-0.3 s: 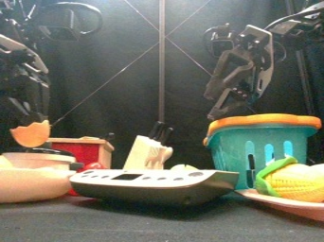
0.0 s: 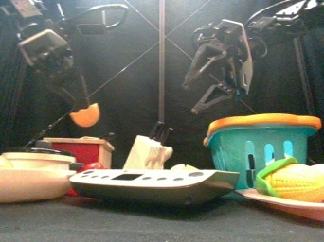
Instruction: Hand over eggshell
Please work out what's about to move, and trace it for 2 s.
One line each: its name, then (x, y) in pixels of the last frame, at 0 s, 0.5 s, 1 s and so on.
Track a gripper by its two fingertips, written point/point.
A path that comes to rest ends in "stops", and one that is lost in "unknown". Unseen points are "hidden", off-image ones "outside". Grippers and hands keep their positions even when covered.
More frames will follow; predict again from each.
orange eggshell half: (86, 116) (130, 110) (167, 107) (170, 109) (171, 112)
robot's left gripper: (106, 110)/(106, 109) (151, 105)/(158, 103) (164, 107)/(173, 105) (166, 106)/(175, 104) (166, 106)/(177, 103)
robot's right gripper: (185, 79)/(195, 106) (174, 82)/(187, 107) (172, 89)/(186, 112) (173, 95)/(187, 114) (174, 101)/(184, 113)

